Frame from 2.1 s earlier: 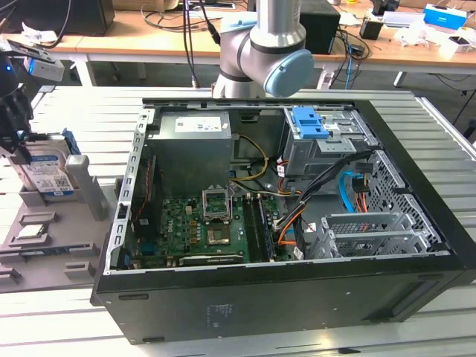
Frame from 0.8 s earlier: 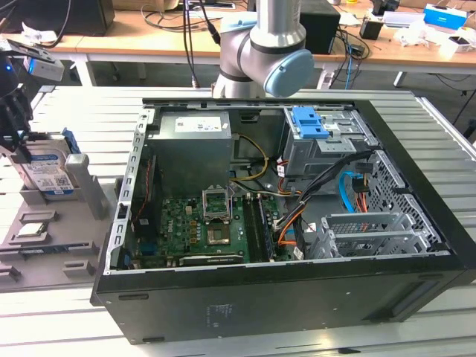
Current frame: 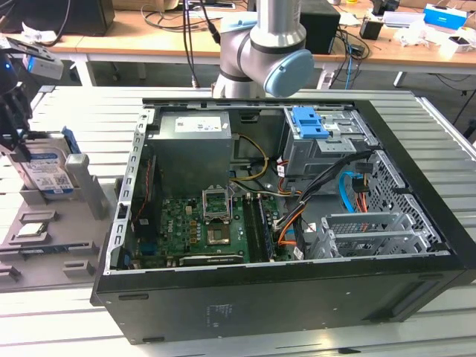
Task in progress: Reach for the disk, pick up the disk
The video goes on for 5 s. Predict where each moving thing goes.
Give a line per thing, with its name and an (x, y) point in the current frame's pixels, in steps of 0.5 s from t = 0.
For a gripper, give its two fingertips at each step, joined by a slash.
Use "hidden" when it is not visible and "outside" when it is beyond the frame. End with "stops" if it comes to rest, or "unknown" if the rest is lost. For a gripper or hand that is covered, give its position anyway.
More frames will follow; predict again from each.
hard disk in blue caddy: (47, 165) (45, 161) (43, 157) (41, 152) (39, 147) (32, 129) (24, 106) (21, 101) (18, 93) (13, 84) (10, 75)
black two-finger gripper: (22, 161)/(25, 152) (19, 157)/(23, 149) (16, 152)/(20, 144) (13, 147)/(17, 139) (10, 142)/(15, 133) (5, 120)/(8, 112) (0, 94)/(0, 87) outside outside outside outside

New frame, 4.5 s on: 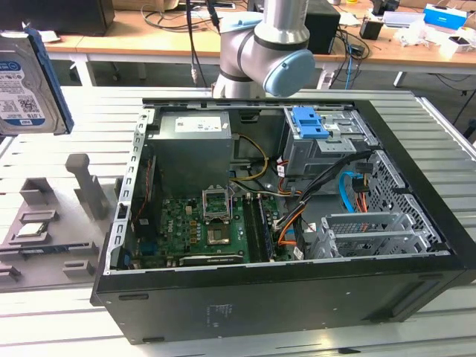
hard disk in blue caddy: (13, 84) (10, 75) (6, 66) (3, 56) (0, 46) (0, 32) (0, 22) (0, 12) (0, 1) stops

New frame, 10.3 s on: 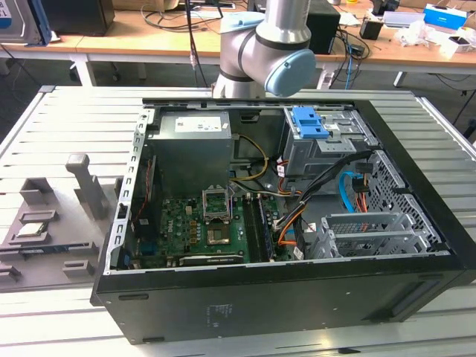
hard disk in blue caddy: (0, 0) (0, 0) (0, 0) (0, 0) (0, 0) (0, 5) (3, 12) (6, 20) (11, 28) (16, 39) (22, 52)

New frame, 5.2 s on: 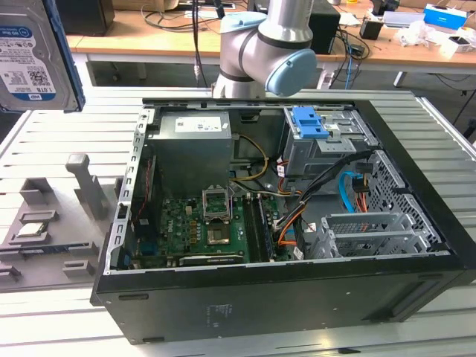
hard disk in blue caddy: (24, 57) (28, 59) (33, 60) (37, 62) (52, 62) (66, 62) (82, 62) (100, 62) (115, 63) (131, 63) (150, 63)
black two-finger gripper: outside outside outside (0, 45)/(5, 39) (15, 45)/(21, 39) (31, 45)/(38, 39) (48, 45)/(54, 39) (68, 46)/(74, 40) (85, 46)/(90, 40) (104, 46)/(108, 40) (126, 47)/(129, 41)

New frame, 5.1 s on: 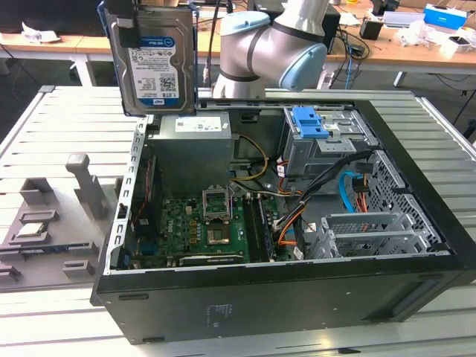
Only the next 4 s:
hard disk in blue caddy: (153, 63) (173, 63) (187, 63) (203, 63) (218, 63) (232, 63) (247, 64) (260, 64) (270, 64)
black two-finger gripper: (130, 47)/(133, 41) (150, 47)/(152, 41) (165, 48)/(167, 42) (182, 48)/(183, 42) (199, 48)/(199, 42) (214, 48)/(214, 42) (230, 49)/(230, 43) (245, 49)/(244, 43) (256, 49)/(254, 43)

